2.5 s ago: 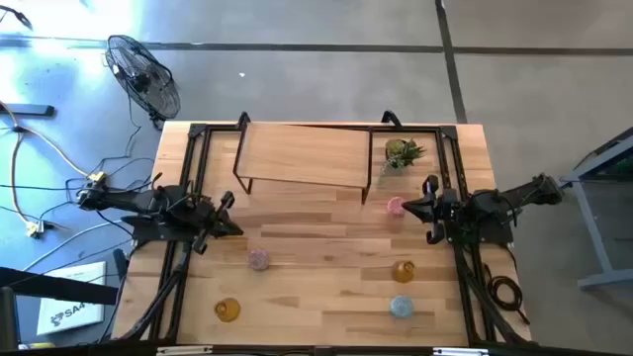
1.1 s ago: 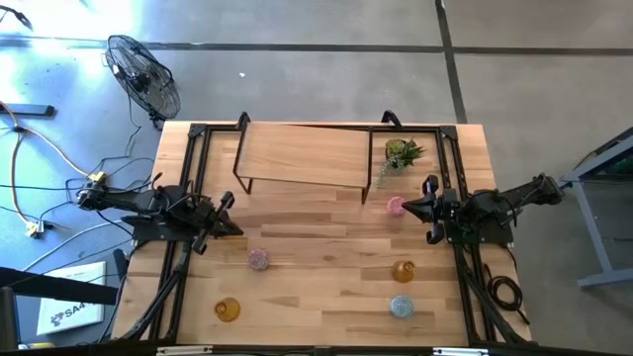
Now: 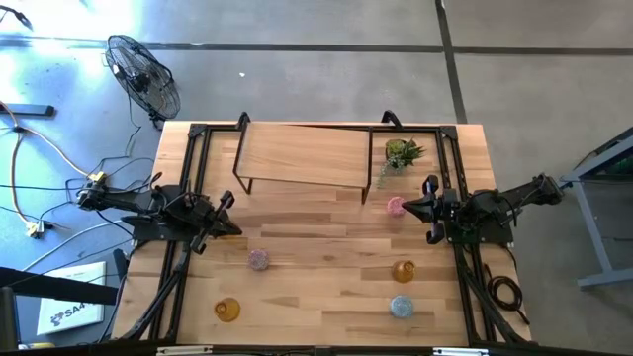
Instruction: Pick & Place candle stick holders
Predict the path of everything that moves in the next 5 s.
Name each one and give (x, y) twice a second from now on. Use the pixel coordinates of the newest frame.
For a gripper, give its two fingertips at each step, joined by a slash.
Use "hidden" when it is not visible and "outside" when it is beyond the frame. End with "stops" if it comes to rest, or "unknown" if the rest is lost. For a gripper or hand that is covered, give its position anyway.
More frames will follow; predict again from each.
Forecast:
robot's left gripper: (241, 234)/(241, 234) (247, 219)/(243, 229) (245, 213)/(237, 230) (229, 193)/(221, 213) (214, 192)/(215, 211) (219, 208)/(221, 227) (223, 214)/(222, 232) (222, 215)/(221, 233) (224, 216)/(224, 233) (224, 218)/(224, 229) (221, 218)/(221, 228)

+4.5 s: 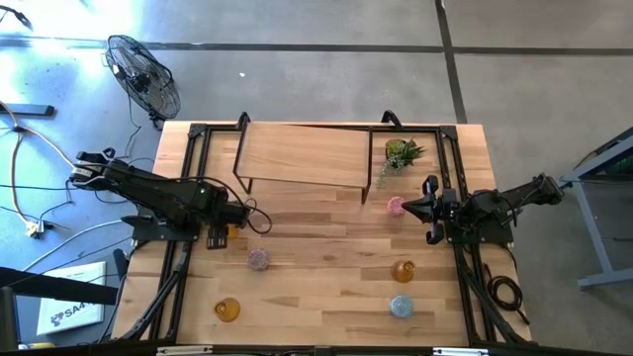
amber glass candle holder: (226, 228) (226, 228) (229, 228) (239, 222) (248, 186) (256, 142) (260, 133) stops
robot's left gripper: (224, 218)/(224, 229) (221, 218)/(221, 228) (223, 217)/(223, 227) (232, 215)/(232, 225) (254, 174)/(253, 186) (252, 129)/(253, 140) (258, 124)/(259, 133) (257, 125)/(259, 133) (256, 118)/(262, 135) (268, 113)/(273, 132) (282, 147)/(285, 169)

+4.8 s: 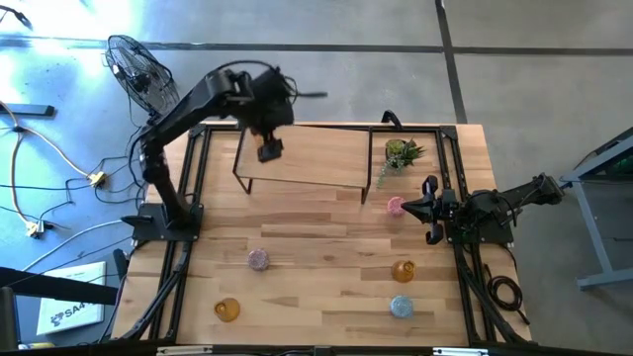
robot's left gripper: (279, 128)/(283, 149) (294, 187)/(292, 211) (304, 220)/(301, 245) stops
robot's right gripper: (400, 206)/(400, 205) (400, 205)/(400, 205) (401, 207)/(401, 205) (402, 212)/(401, 197) (421, 196)/(420, 176) (416, 194)/(422, 177) (411, 201)/(421, 186) (405, 194)/(411, 179) (406, 187)/(413, 171) (404, 186)/(412, 171) (392, 184)/(400, 169)

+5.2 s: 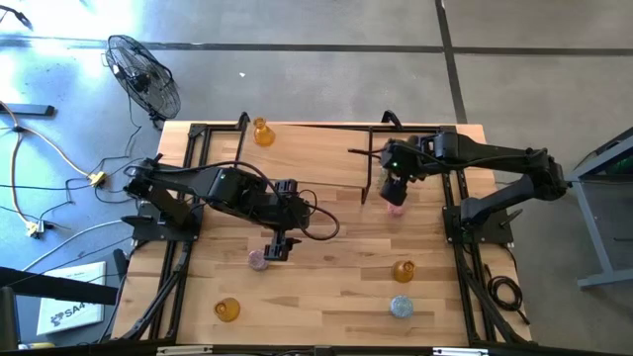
robot's right gripper: (385, 182)/(393, 167) (387, 185)/(396, 166) (378, 192)/(389, 170) (369, 183)/(380, 160) (394, 192)/(407, 170) (402, 214)/(411, 192) (393, 216)/(401, 195) (392, 214)/(400, 193) (395, 218)/(404, 199) (392, 216)/(401, 197) (397, 216)/(403, 202)

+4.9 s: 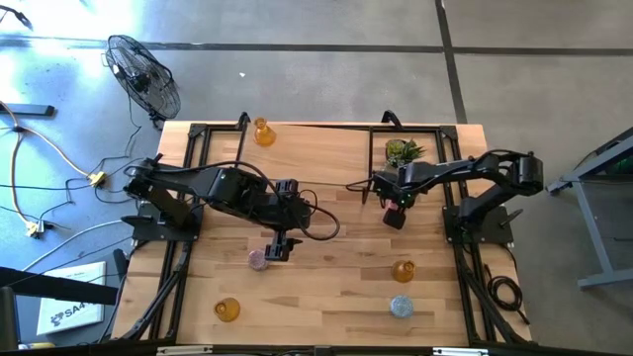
pink glass candle holder: (395, 207) hidden hidden (375, 155) (348, 148) (350, 132) (350, 137) (350, 140) (349, 143) stops
robot's left gripper: (305, 215)/(302, 241) (305, 215)/(302, 241) (305, 217)/(302, 243) (299, 212)/(299, 238) (284, 195)/(286, 220) (276, 194)/(281, 218) (275, 195)/(280, 219) (274, 204)/(278, 229) stops
robot's right gripper: (395, 214)/(402, 199) (402, 226)/(407, 210) (394, 209)/(401, 190) (370, 164)/(377, 144) (342, 157)/(347, 140) (347, 144)/(354, 129) (348, 151)/(355, 135) stops

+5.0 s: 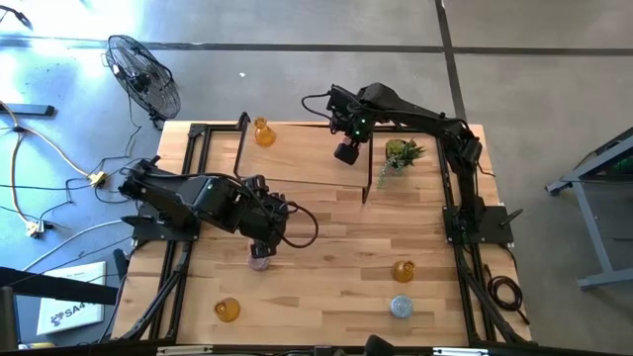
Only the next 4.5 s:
robot's left gripper: (274, 204)/(278, 229) (274, 204)/(279, 229) (274, 204)/(279, 229) (274, 204)/(279, 229) (275, 204)/(279, 229) (264, 228)/(267, 252) (267, 248)/(268, 271) (255, 243)/(260, 265) (261, 248)/(263, 270) (251, 250)/(250, 271)
robot's right gripper: (346, 155)/(354, 139) (343, 156)/(352, 141) (345, 155)/(354, 140) (345, 158)/(355, 139) (346, 151)/(356, 129) (353, 187)/(359, 157) (358, 231)/(365, 197) (361, 270)/(368, 236) (360, 300)/(365, 266) (364, 314)/(368, 280)

